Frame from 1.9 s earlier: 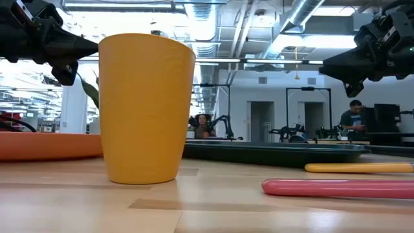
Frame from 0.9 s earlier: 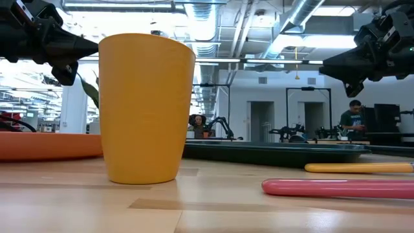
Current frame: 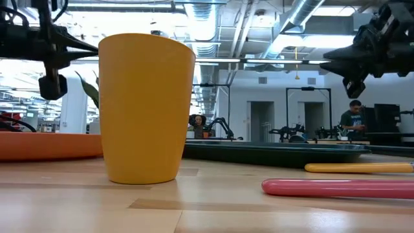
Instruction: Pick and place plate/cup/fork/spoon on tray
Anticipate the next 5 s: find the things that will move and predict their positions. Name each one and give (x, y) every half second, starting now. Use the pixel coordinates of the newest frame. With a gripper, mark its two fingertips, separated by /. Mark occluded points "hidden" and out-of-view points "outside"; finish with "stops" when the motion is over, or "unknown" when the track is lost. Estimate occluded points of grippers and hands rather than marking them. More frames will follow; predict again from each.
orange plate: (47, 146) (47, 146) (47, 146) (47, 146) (47, 146) (47, 146) (47, 146) (53, 139) (74, 142) (92, 116) (138, 67)
dark green tray: (256, 153) (256, 153) (256, 153) (256, 153) (256, 153) (256, 153) (256, 153) (259, 153) (275, 154) (278, 154) (278, 154)
robot's left gripper: (101, 52)/(101, 52) (103, 39)/(103, 33) outside (84, 25)/(97, 13) (75, 33)/(89, 22) (57, 103)/(72, 101) (63, 131)/(74, 131) (61, 148)/(73, 148) (61, 148)/(61, 148) (67, 113)/(67, 113) (95, 78)/(95, 78)
robot's right gripper: (323, 57)/(319, 67) (320, 50)/(318, 62) outside/(319, 5) (270, 17)/(276, 38) (175, 48)/(188, 73) (179, 33)/(191, 59) (211, 16)/(223, 40) (211, 20)/(223, 44) (211, 21)/(224, 44) (247, 58)/(263, 71) (401, 121)/(406, 118)

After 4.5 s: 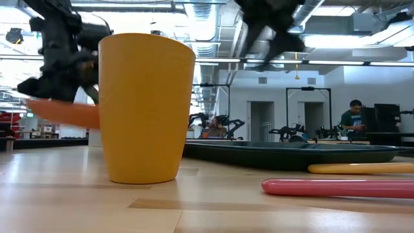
orange plate: (92, 116) (138, 67) (142, 69) (146, 70) (147, 70) (147, 72) (152, 67) (170, 61) (191, 62) (195, 66) (202, 62)
dark green tray: (278, 154) (278, 154) (272, 154) (265, 154) (257, 153) (259, 154) stops
robot's left gripper: (67, 113)/(67, 113) (95, 78)/(95, 78) (103, 80)/(103, 80) (105, 80)/(105, 80) (106, 80)/(106, 80) (107, 80)/(107, 80) (110, 79)/(110, 79) (135, 67)/(135, 67) (158, 79)/(158, 79) (157, 85)/(157, 85) (164, 77)/(164, 77)
robot's right gripper: (247, 58)/(263, 71) (401, 121)/(406, 118) outside (389, 152)/(391, 151) (328, 121)/(330, 121) (324, 148)/(325, 148) (373, 134)/(374, 134) (279, 75)/(282, 77) (244, 42)/(259, 56) (250, 31)/(265, 48) (234, 45)/(250, 61)

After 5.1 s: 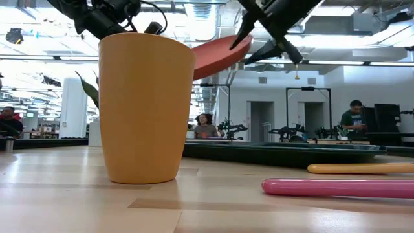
orange plate: (203, 60) (216, 52) (229, 90) (213, 121) (208, 130) (207, 134) (205, 140) stops
robot's left gripper: (164, 77)/(164, 77) (164, 77)/(165, 75) (157, 84)/(166, 72) (159, 42)/(162, 27) (155, 42)/(159, 30) (155, 45)/(159, 33) (154, 47)/(159, 35) (148, 56)/(153, 45) (141, 62)/(143, 50) (140, 63)/(142, 51) (136, 69)/(139, 59)
robot's right gripper: (230, 47)/(244, 62) (248, 60)/(248, 61) (275, 93)/(276, 93) (246, 128)/(246, 128) (246, 128)/(251, 132) (242, 120)/(258, 134) (254, 101)/(269, 112) (254, 66)/(263, 88) (210, 7)/(221, 36) (170, 26)/(185, 49) (168, 53)/(184, 69)

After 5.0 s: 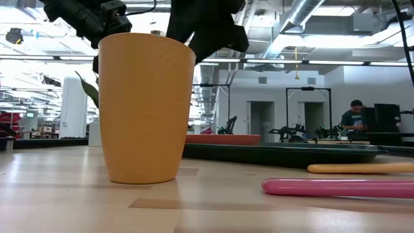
yellow cup: (146, 107) (150, 108) (155, 108) (176, 60) (230, 66) (228, 106) (231, 109) (240, 128) (237, 128) stops
robot's left gripper: (136, 69)/(139, 59) (134, 71)/(138, 61) (134, 71)/(138, 62) (134, 72)/(139, 62) (133, 73)/(138, 64) (132, 75)/(138, 66) (131, 77)/(139, 69) stops
robot's right gripper: (168, 53)/(184, 69) (163, 56)/(180, 73) (167, 94)/(180, 103) (192, 62)/(193, 62) (235, 61)/(235, 61) (230, 105)/(230, 105) (235, 102)/(235, 102) (243, 119)/(243, 119) (240, 119)/(242, 120) (238, 118)/(242, 119) (260, 70)/(268, 75)

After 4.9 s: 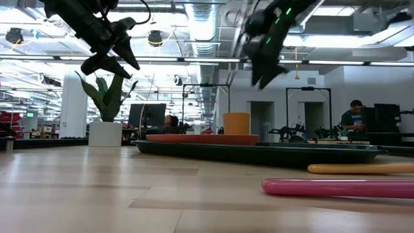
robot's right gripper: (251, 85)/(258, 89) (297, 23)/(308, 33) outside outside (375, 38)/outside outside outside outside outside outside outside

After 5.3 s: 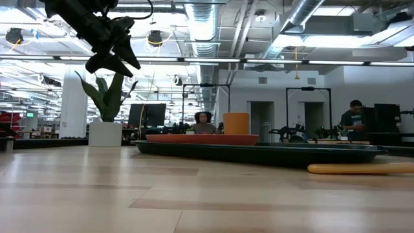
pink-handled fork: hidden hidden hidden hidden hidden hidden hidden hidden hidden (294, 111) (309, 135)
robot's right gripper: outside outside outside outside outside/(407, 141) outside outside (375, 148)/(374, 148) (332, 76)/(332, 76) (308, 70)/(308, 70) (309, 117)/(309, 117)

